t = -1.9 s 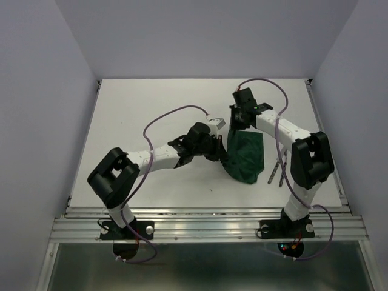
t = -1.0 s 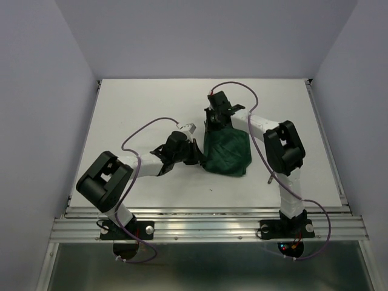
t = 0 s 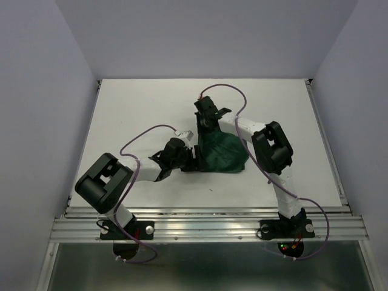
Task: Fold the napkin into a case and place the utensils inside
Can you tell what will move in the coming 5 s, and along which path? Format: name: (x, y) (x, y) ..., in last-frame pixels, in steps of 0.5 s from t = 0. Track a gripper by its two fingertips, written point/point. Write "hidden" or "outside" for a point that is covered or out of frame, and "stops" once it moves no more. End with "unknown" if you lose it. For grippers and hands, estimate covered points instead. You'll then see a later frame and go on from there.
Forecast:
robot's left gripper: (197, 166)/(209, 165) (186, 161)/(200, 159) (182, 151)/(192, 149) (201, 136)/(203, 135) (198, 153)/(199, 153) (197, 151)/(199, 151) stops
robot's right gripper: (201, 132)/(201, 132) (193, 133)/(203, 132) (199, 119)/(211, 119) (243, 141)/(252, 144) (243, 156)/(250, 158) (240, 156)/(246, 158) (238, 161)/(244, 163) (238, 165)/(240, 165) (239, 166)/(240, 167) (241, 159)/(241, 159) (241, 153)/(246, 154)

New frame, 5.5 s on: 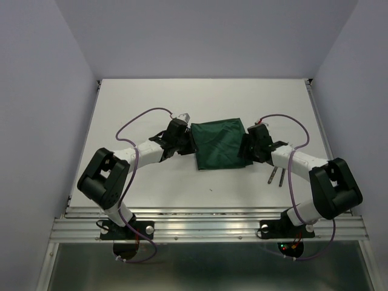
robot's left gripper: (196, 150)/(198, 149) (195, 151)/(197, 150) (193, 148)/(195, 148) (192, 149)/(194, 148) (192, 149)/(194, 148) (193, 149)/(195, 149) (194, 150)/(196, 150) (194, 151)/(196, 150) (195, 151)/(197, 151) (200, 155)/(200, 155) (201, 162)/(201, 162)
robot's right gripper: (239, 154)/(251, 157) (239, 132)/(247, 134) (236, 125)/(240, 126) (237, 123)/(237, 123) (236, 119)/(236, 119) (230, 111)/(236, 112) (238, 119)/(247, 121) (244, 134)/(250, 135) (246, 149)/(248, 150) (247, 146)/(253, 149) (248, 148)/(250, 148)

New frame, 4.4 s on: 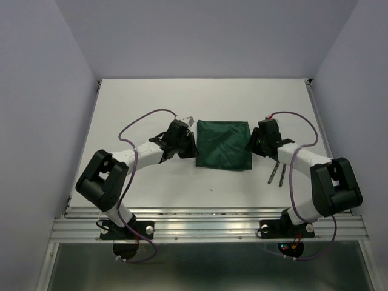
dark green napkin: (224, 145) (224, 145) (224, 145) (224, 146) (225, 146) (225, 147) (224, 147) (223, 148) (221, 150) (216, 156) (216, 156)
robot's left gripper: (199, 155)/(199, 155) (201, 162)/(201, 162) (201, 160)/(201, 160) (199, 160)/(199, 160) (199, 164)/(199, 164) (197, 163)/(197, 163) (196, 162)/(196, 162) (195, 162)/(195, 162) (195, 157)/(195, 157) (195, 151)/(195, 151) (194, 150)/(194, 150)
robot's right gripper: (247, 147)/(254, 150) (248, 147)/(250, 148) (247, 144)/(248, 144) (242, 130)/(243, 130) (241, 124)/(241, 124) (244, 122)/(248, 122) (245, 122)/(252, 123) (244, 126)/(251, 126) (247, 131)/(247, 131) (246, 141)/(255, 144) (242, 137)/(254, 137)

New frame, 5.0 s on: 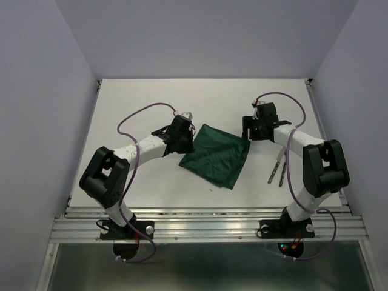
robot's left gripper: (194, 150)/(194, 150) (194, 151)/(194, 151) (195, 151)/(195, 151) (195, 151)/(195, 151) (196, 151)/(196, 151) (196, 151)/(196, 151) (197, 151)/(197, 151) (197, 152)/(197, 152) (197, 152)/(197, 152) (197, 152)/(197, 152) (194, 158)/(194, 158)
robot's right gripper: (242, 138)/(254, 137) (238, 142)/(249, 139) (236, 144)/(243, 141) (241, 142)/(241, 142) (240, 140)/(245, 138) (240, 142)/(244, 141) (242, 144)/(246, 144) (244, 144)/(245, 144) (244, 137)/(244, 137) (246, 135)/(251, 134) (246, 127)/(246, 127)

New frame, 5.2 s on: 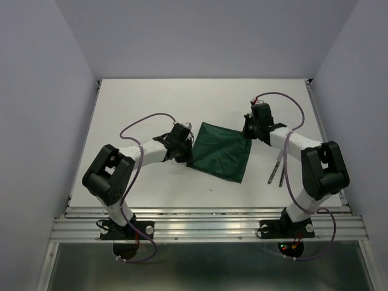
dark green napkin: (221, 152) (221, 152) (221, 152) (221, 152) (221, 152) (221, 153) (217, 164) (214, 170) stops
robot's left gripper: (193, 161)/(193, 161) (195, 161)/(195, 161) (193, 162)/(193, 162) (189, 150)/(189, 150) (204, 135)/(204, 135) (203, 143)/(203, 143) (194, 164)/(194, 164) (216, 140)/(216, 140) (222, 148)/(222, 148) stops
robot's right gripper: (243, 133)/(243, 133) (245, 137)/(245, 137) (243, 124)/(243, 124) (248, 140)/(249, 140) (247, 140)/(252, 141) (247, 139)/(248, 139) (236, 148)/(237, 148) (238, 139)/(245, 140) (232, 144)/(240, 145) (230, 147)/(237, 148) (232, 147)/(232, 147)

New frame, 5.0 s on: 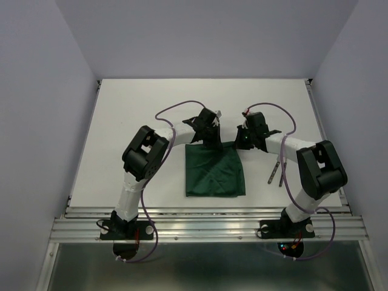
robot's left gripper: (223, 149)/(223, 149) (223, 148)/(223, 148) (221, 148)/(221, 148) (211, 148)/(211, 148) (209, 152)/(209, 152) (210, 152)/(210, 152) (210, 152)/(210, 152) (209, 151)/(209, 151) (209, 151)/(209, 151) (208, 152)/(208, 152) (198, 150)/(198, 150)
robot's right gripper: (232, 147)/(232, 147) (224, 148)/(224, 148) (222, 148)/(222, 148) (221, 144)/(221, 144) (218, 145)/(218, 145) (213, 143)/(213, 143) (211, 144)/(211, 144) (210, 146)/(210, 146) stops

